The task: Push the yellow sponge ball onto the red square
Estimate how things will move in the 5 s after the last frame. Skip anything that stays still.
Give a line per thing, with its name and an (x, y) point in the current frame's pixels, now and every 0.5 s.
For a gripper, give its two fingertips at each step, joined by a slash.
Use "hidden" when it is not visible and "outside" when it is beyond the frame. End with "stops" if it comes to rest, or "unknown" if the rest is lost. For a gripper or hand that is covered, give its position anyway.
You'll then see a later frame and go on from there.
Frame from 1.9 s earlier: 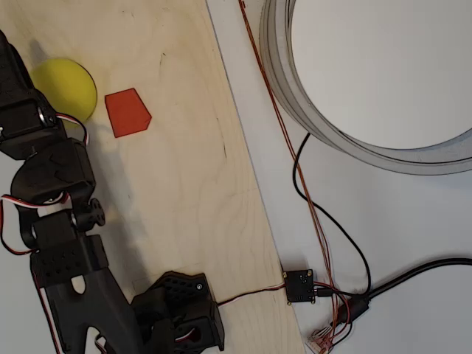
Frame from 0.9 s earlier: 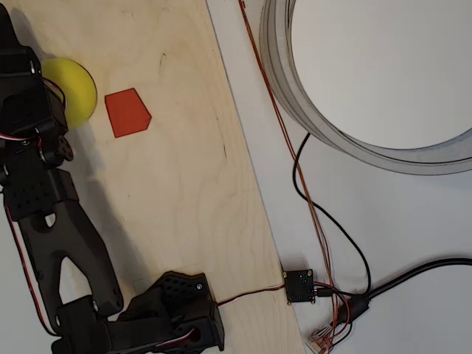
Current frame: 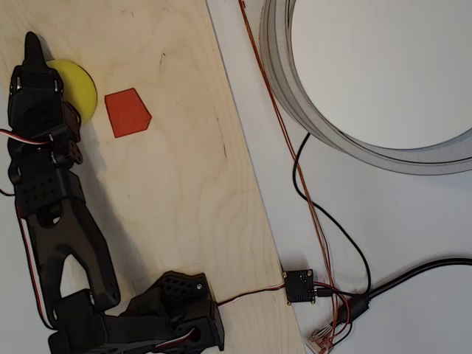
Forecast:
yellow sponge ball: (61, 95) (69, 111) (76, 120) (76, 120) (76, 120) (76, 120) (77, 120) (81, 117) (106, 106) (128, 97) (132, 95)
gripper: (27, 54)/(31, 35) (38, 73)/(41, 54) (44, 76)/(45, 57) (9, 72)/(11, 53) (4, 106)/(7, 87) (15, 122)/(17, 103) (30, 131)/(32, 113) (46, 125)/(49, 108) (65, 119)/(69, 103) (93, 109)/(100, 94) (94, 111)/(102, 97)

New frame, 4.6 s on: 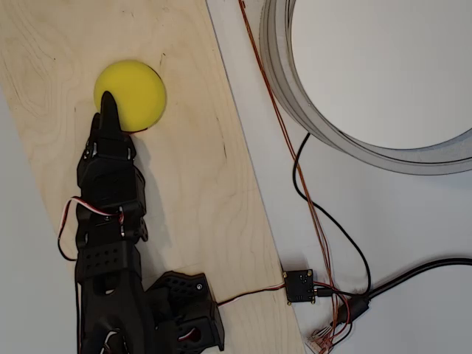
gripper: (98, 108)/(105, 93) (86, 113)/(94, 98) (91, 105)/(95, 91) (125, 70)/(121, 59) (147, 48)/(147, 35) (141, 41)/(146, 28) (126, 46)/(131, 33) (124, 52)/(130, 40) (121, 49)/(125, 36) (60, 42)/(52, 35) outside

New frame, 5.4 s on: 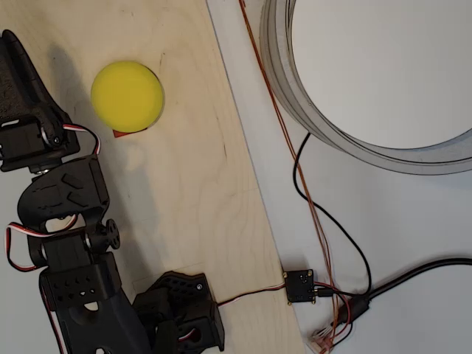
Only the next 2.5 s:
gripper: (2, 27)/outside (7, 24)/outside (14, 23)/(13, 22) (9, 23)/outside (1, 24)/outside (12, 24)/(12, 24)

